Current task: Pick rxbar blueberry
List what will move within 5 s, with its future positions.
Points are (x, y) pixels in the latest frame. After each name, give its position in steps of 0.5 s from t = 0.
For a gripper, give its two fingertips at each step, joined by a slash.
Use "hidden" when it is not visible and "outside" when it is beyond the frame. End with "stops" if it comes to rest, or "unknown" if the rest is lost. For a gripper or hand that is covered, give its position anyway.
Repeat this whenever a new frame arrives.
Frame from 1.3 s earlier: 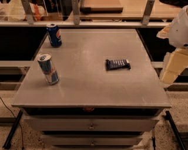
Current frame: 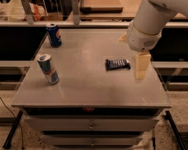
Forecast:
dark blue RXBAR snack bar: (118, 65) (118, 65) (118, 65) (118, 65) (118, 65) (118, 65) (118, 65) (118, 65) (117, 61) (117, 58) (117, 52)
robot gripper: (139, 81)/(119, 41) (137, 80)/(119, 40) (136, 79)/(118, 40) (132, 77)/(116, 42) (128, 76)/(113, 47) (123, 77)/(109, 49) (120, 75)/(109, 52) (118, 71)/(110, 56) (115, 65)/(112, 58) (116, 62)/(112, 55) (116, 56)/(112, 49)

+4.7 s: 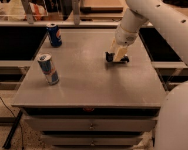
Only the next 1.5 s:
dark blue RXBAR snack bar: (117, 57) (118, 50) (118, 45) (117, 42)
robot gripper: (116, 61)/(112, 54) (116, 53)/(112, 46) (116, 49)/(111, 41) (116, 46)/(111, 39)

